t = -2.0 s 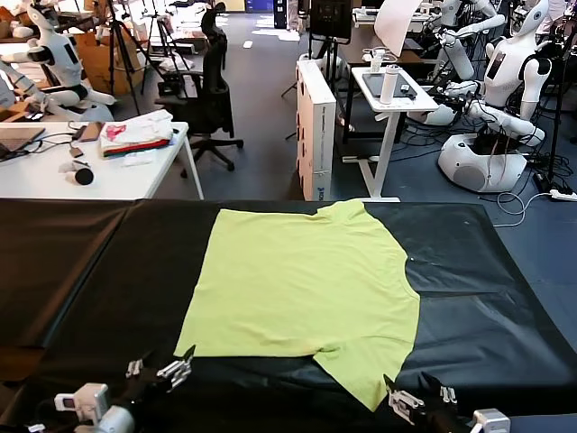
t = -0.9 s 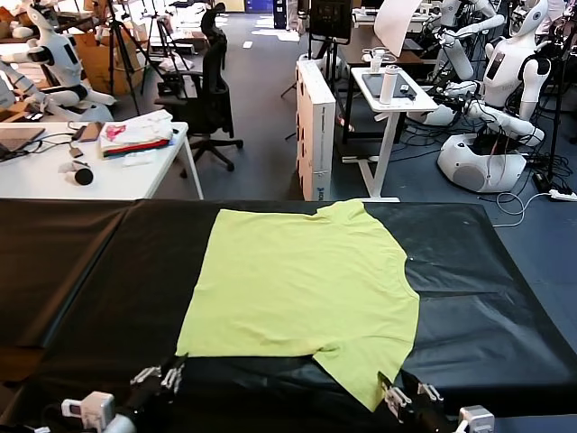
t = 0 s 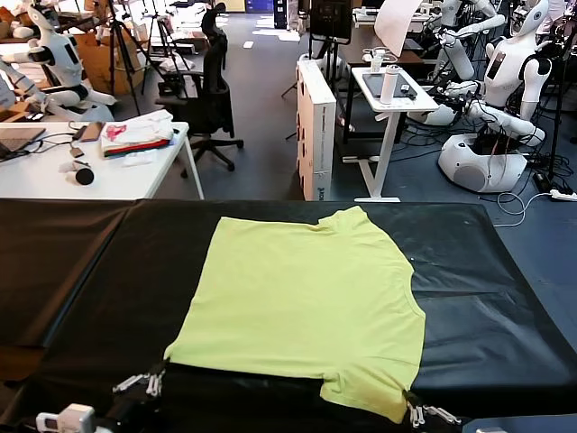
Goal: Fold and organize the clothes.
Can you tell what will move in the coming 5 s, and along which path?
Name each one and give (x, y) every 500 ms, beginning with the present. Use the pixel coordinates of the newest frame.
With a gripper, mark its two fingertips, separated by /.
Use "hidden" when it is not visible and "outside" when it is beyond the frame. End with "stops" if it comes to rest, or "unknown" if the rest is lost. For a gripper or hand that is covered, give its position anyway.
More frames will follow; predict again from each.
lime green T-shirt: (308, 303) (307, 286) (303, 270) (303, 268) (303, 268) (303, 268) (303, 268) (303, 270) (301, 280) (299, 289) (295, 297)
robot's left gripper: (171, 351)/(175, 351) (180, 298)/(184, 298) (184, 276)/(187, 276) (188, 272)/(191, 272) (175, 275)/(201, 274) (169, 294)/(202, 294) (175, 311)/(208, 311) (191, 309)/(195, 309) (176, 313)/(179, 313) (168, 333)/(171, 334) (139, 342)/(170, 344)
robot's right gripper: (394, 347)/(391, 347) (395, 290)/(392, 291) (387, 270)/(384, 270) (386, 266)/(381, 266) (411, 274)/(377, 280) (420, 310)/(385, 319) (418, 313)/(387, 321) (408, 318)/(405, 319) (414, 336)/(411, 337) (408, 351)/(402, 353) (415, 328)/(379, 339)

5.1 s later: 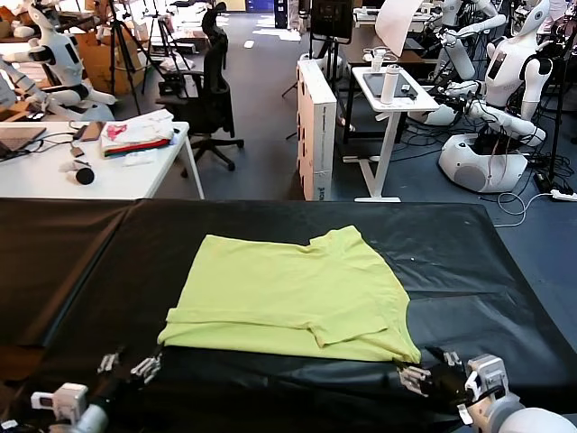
robot's left gripper: (126, 336)/(165, 338) (154, 279)/(187, 275) (190, 247)/(218, 243) (195, 233)/(221, 229) (193, 232)/(219, 228) (199, 233)/(223, 230) (208, 233)/(213, 233) (209, 234)/(213, 234) (210, 236)/(213, 236) (208, 237)/(211, 237) (199, 236)/(202, 236)
robot's right gripper: (413, 307)/(378, 317) (412, 246)/(379, 250) (392, 237)/(362, 239) (375, 233)/(348, 238) (376, 238)/(348, 243) (375, 238)/(351, 242) (367, 238)/(362, 239) (369, 238)/(366, 239) (378, 240)/(353, 246) (365, 240)/(362, 240) (370, 232)/(367, 233)

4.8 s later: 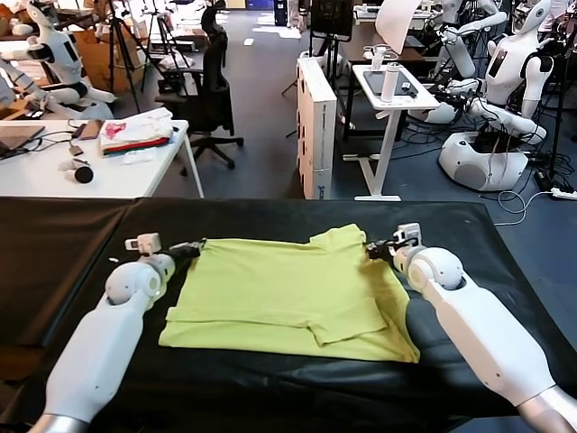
lime green T-shirt: (293, 299) (291, 298) (290, 309) (290, 317) stops
robot's left gripper: (204, 237)/(207, 237) (196, 239)/(199, 238) (191, 259)/(194, 259) (182, 298)/(185, 298) (180, 314)/(183, 314) (153, 314)/(184, 311) (165, 278)/(195, 274) (172, 276)/(201, 271) (179, 283)/(204, 279) (192, 280)/(196, 280) (183, 273)/(186, 273)
robot's right gripper: (366, 231)/(363, 232) (375, 241)/(372, 242) (385, 286)/(382, 287) (391, 300)/(388, 301) (389, 318)/(385, 320) (411, 292)/(377, 301) (411, 275)/(379, 277) (409, 282)/(377, 282) (404, 283)/(377, 284) (389, 281)/(387, 281) (394, 276)/(391, 276)

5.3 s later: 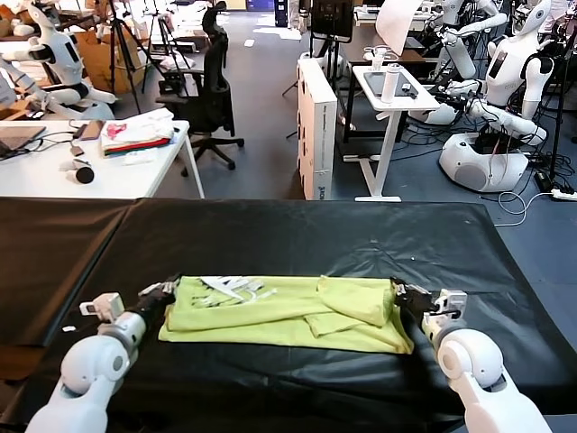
lime green T-shirt: (287, 312) (287, 312) (287, 312) (287, 312) (287, 312) (287, 312) (273, 312) (243, 311) (243, 310) (266, 311) (269, 312)
robot's left gripper: (182, 271)/(187, 270) (154, 279)/(182, 276) (159, 299)/(182, 295) (164, 310)/(186, 304) (176, 311)/(197, 306) (182, 311)/(202, 305) (189, 309)/(192, 309) (127, 291)/(132, 291) (197, 288)/(201, 288) (282, 301)/(285, 301) (304, 306)/(307, 306)
robot's right gripper: (392, 269)/(378, 269) (411, 243)/(377, 255) (422, 268)/(387, 290) (425, 273)/(390, 295) (422, 274)/(387, 296) (418, 276)/(383, 297) (417, 275)/(382, 295) (408, 274)/(373, 293) (432, 278)/(395, 294) (452, 295)/(413, 308) (445, 297)/(406, 310)

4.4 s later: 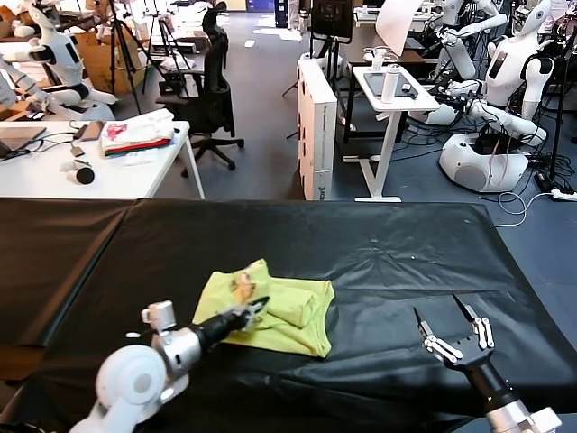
robot's left gripper: (270, 300)/(273, 300) (301, 305)/(304, 305) (307, 311)/(310, 310) (310, 321)/(336, 318) (276, 289)/(302, 286) (249, 287)/(276, 283) (247, 291)/(275, 287) (245, 289)/(273, 286) (244, 288)/(272, 284) (238, 283)/(267, 281) (215, 278)/(244, 278)
robot's right gripper: (452, 294)/(412, 307) (445, 297)/(406, 310) (441, 298)/(402, 311) (421, 296)/(385, 312) (351, 306)/(323, 339) (318, 324)/(305, 367) (302, 327)/(292, 367) (295, 347)/(294, 351) (310, 340)/(309, 343) (320, 331)/(316, 346) (410, 277)/(375, 297)

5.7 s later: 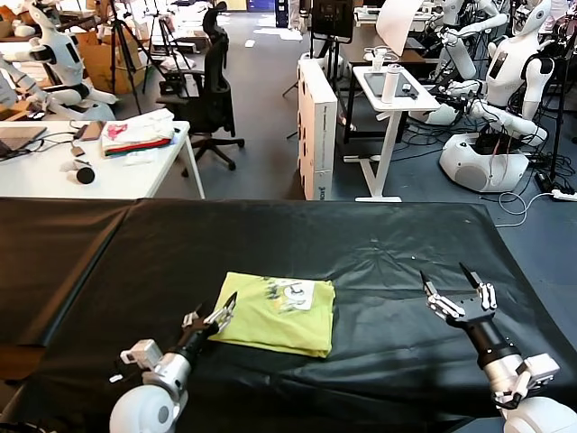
lime green T-shirt: (273, 314) (265, 313) (258, 312) (175, 298) (177, 281) (247, 298) (256, 301) (256, 301) (265, 301) (284, 299) (299, 297)
robot's left gripper: (214, 299)/(240, 293) (222, 298)/(237, 295) (220, 295)/(223, 294) (139, 276)/(143, 274) (164, 256)/(168, 255) (300, 289)/(305, 288) (279, 277)/(309, 277) (243, 259)/(278, 263) (225, 254)/(261, 258) (214, 258)/(249, 260) (177, 267)/(214, 268)
robot's right gripper: (457, 261)/(416, 269) (454, 261)/(414, 269) (450, 262)/(411, 271) (437, 262)/(399, 271) (435, 266)/(397, 275) (420, 285)/(383, 295) (366, 310)/(337, 313) (324, 313)/(297, 315) (309, 311)/(306, 311) (349, 294)/(342, 295) (415, 266)/(378, 279)

